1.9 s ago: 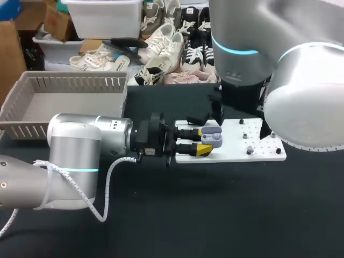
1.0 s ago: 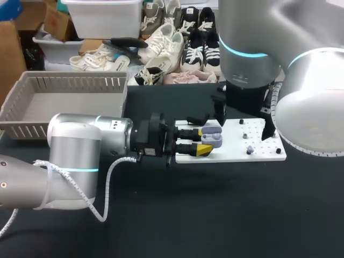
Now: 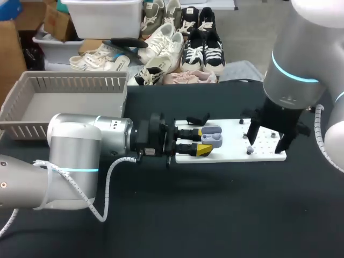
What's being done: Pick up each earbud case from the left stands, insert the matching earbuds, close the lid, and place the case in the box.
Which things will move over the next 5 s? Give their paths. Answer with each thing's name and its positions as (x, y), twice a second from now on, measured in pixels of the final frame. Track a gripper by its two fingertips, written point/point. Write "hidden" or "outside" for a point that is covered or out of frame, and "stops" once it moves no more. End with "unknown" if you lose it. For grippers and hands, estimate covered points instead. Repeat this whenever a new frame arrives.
purple earbud: (250, 149) (250, 149) (250, 149) (250, 149) (250, 149) (250, 149) (250, 149) (250, 149) (251, 148) (252, 146) (254, 143)
robot's right gripper: (255, 143)/(276, 150) (252, 144)/(269, 150) (253, 145)/(269, 151) (252, 145)/(268, 152) (251, 146)/(265, 153) (248, 146)/(260, 153) (246, 148)/(258, 155) (246, 149)/(256, 155) (249, 151)/(254, 153) (248, 149)/(253, 151) (253, 144)/(257, 147)

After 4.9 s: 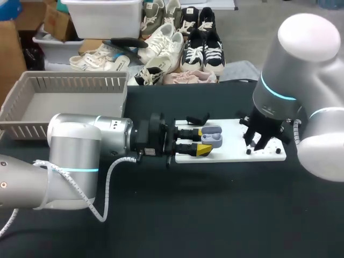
purple earbud: (253, 144) (260, 138) (259, 130) (243, 127) (228, 128) (217, 130) (206, 132) stops
robot's right gripper: (251, 145)/(255, 148) (259, 139)/(264, 142) (259, 132)/(265, 134) (243, 129)/(250, 130) (218, 130)/(224, 130) (203, 133)/(209, 133) stops

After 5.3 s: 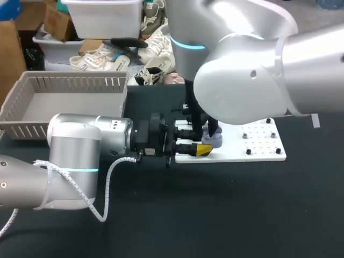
robot's right gripper: (204, 135)/(210, 134) (204, 136)/(210, 135) (205, 137)/(211, 136) (198, 136)/(216, 134) (197, 126)/(230, 124) (216, 115)/(252, 119) (220, 117)/(255, 120) (218, 125)/(253, 128) (217, 130)/(253, 131) (221, 127)/(257, 129) (238, 125)/(276, 127)

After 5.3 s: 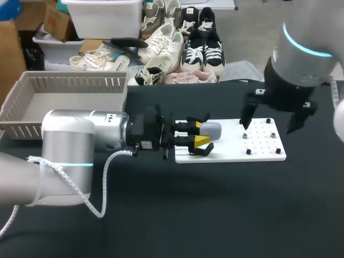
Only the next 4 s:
purple earbud case: (210, 131) (188, 121) (147, 107) (122, 95) (107, 89) (96, 86) (96, 84) (100, 91) (102, 101)
robot's left gripper: (209, 130)/(209, 138) (186, 120)/(187, 128) (144, 108)/(147, 114) (119, 96)/(123, 102) (104, 88)/(109, 92) (90, 93)/(96, 96) (90, 85)/(96, 87) (96, 90)/(102, 92) (90, 87)/(105, 92)

